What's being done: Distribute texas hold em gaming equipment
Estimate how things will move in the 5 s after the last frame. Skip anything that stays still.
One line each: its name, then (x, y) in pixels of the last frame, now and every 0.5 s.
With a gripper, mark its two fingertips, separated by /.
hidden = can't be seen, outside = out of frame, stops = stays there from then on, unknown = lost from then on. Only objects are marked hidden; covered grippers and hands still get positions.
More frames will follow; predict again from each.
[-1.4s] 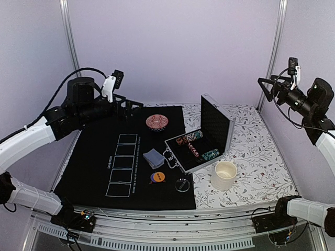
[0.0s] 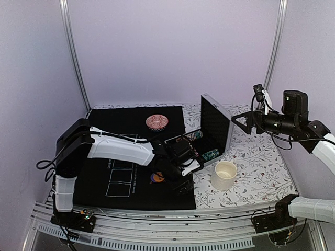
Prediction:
clear round dealer button: (182, 185) (182, 185) (182, 185) (182, 185) (182, 185) (180, 184) (143, 167) (99, 146) (94, 151) (93, 152) (94, 154)
left gripper: (191, 187)/(181, 193) (191, 187)/(181, 193) (191, 187)/(182, 192) (190, 186)/(181, 192) (190, 184)/(179, 190) (186, 183)/(175, 190) (148, 165)/(139, 171) (104, 144)/(96, 149) (99, 149)/(90, 152) (101, 138)/(94, 145) (107, 117)/(107, 130)
right gripper: (232, 117)/(248, 134) (233, 119)/(248, 135) (232, 123)/(248, 140) (232, 126)/(248, 142) (233, 126)/(249, 143) (235, 124)/(253, 143) (237, 124)/(255, 143) (238, 124)/(256, 144) (238, 125)/(256, 145) (232, 127)/(251, 145) (221, 129)/(241, 145)

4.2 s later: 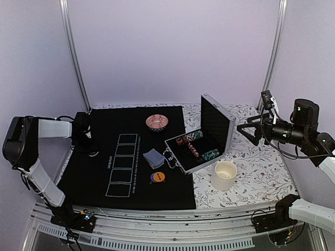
left gripper: (97, 150)/(88, 153) (104, 128)/(100, 138) (114, 118)/(114, 132) (121, 123)/(120, 136) (123, 127)/(122, 139) (125, 129)/(124, 140) stops
right gripper: (238, 126)/(256, 145) (227, 128)/(246, 145) (198, 141)/(212, 155) (171, 159)/(181, 169) (158, 173)/(168, 179) (151, 179)/(162, 183) (152, 179)/(162, 183) (153, 176)/(163, 181) (151, 179)/(161, 183) stops

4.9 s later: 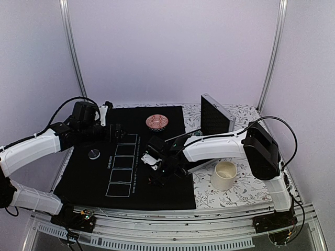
orange big blind button: hidden (159, 176) (159, 167) (159, 155) (158, 152) (153, 153) (145, 154) (136, 155) (133, 157) stops
left gripper: (125, 129)/(124, 139) (126, 131)/(124, 141) (130, 137)/(128, 146) (144, 147)/(142, 155) (154, 153)/(153, 157) (151, 154)/(151, 157) (143, 154)/(143, 157) (135, 155)/(135, 157) (132, 155)/(132, 158) stops
right gripper: (149, 180)/(160, 185) (153, 177)/(161, 183) (158, 168)/(162, 172) (161, 157)/(162, 161) (161, 155)/(163, 158) (159, 160)/(162, 164) (155, 167)/(161, 172) (151, 175)/(159, 180) (149, 179)/(157, 186) stops

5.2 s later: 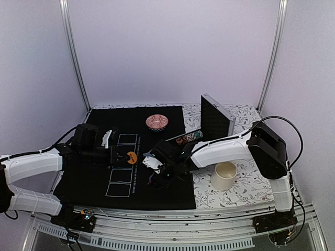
orange big blind button: (131, 157) (131, 158) (146, 173) (154, 178) stops
purple small blind button: (154, 178) (158, 179) (164, 166) (167, 161) (167, 162) (165, 162) (159, 157) (159, 156) (143, 149) (116, 162) (107, 180)
left gripper: (130, 156)/(130, 159) (130, 157)/(130, 160) (145, 172)/(144, 174) (153, 177)/(151, 179) (153, 174)/(150, 179) (153, 158)/(151, 163) (156, 157)/(154, 163) (158, 157)/(157, 160) (142, 150)/(142, 152) (115, 162)/(115, 164) (106, 179)/(105, 182)
right gripper: (151, 180)/(157, 185) (156, 179)/(160, 183) (164, 167)/(167, 171) (167, 163)/(170, 166) (167, 163)/(170, 166) (166, 163)/(168, 166) (161, 159)/(163, 163) (161, 158)/(163, 162) (159, 148)/(166, 164) (168, 149)/(177, 166) (168, 154)/(178, 171)

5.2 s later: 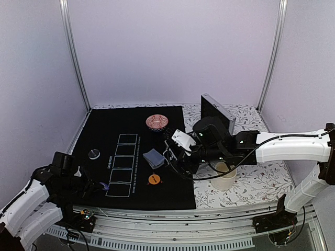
orange big blind button: (154, 179) (154, 179) (154, 179) (154, 179) (154, 179) (154, 179) hidden (157, 180) (163, 181) (160, 178) (150, 151)
purple small blind button: (104, 186) (98, 187) (97, 191) stops
left gripper: (103, 186)/(102, 188) (98, 186)/(97, 190) (98, 176)/(93, 186) (113, 157)/(105, 170) (161, 171)/(154, 179) (161, 177)/(152, 184) (159, 178)/(151, 183) (160, 178)/(152, 183) (162, 178)/(157, 181) (159, 176)/(157, 178) (149, 150)/(147, 153)
right gripper: (169, 156)/(179, 173) (169, 156)/(179, 173) (169, 157)/(180, 174) (173, 157)/(184, 174) (183, 154)/(192, 170) (184, 157)/(195, 173) stops

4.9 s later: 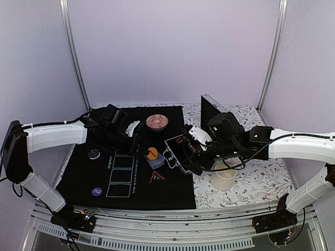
orange big blind button: (152, 153) (141, 138) (141, 138) (142, 139) (143, 139) (143, 140) (144, 140) stops
red patterned bowl: (157, 123) (157, 123) (158, 122) (159, 121) (160, 120) (161, 119) (163, 118) (164, 118) stops
left gripper: (150, 152)/(149, 154) (140, 137)/(139, 140) (143, 134)/(142, 137) (146, 132)/(144, 135) (149, 129)/(147, 133) (152, 127)/(150, 131) (155, 124)/(153, 129) (158, 122)/(156, 126) (161, 119)/(159, 124) stops

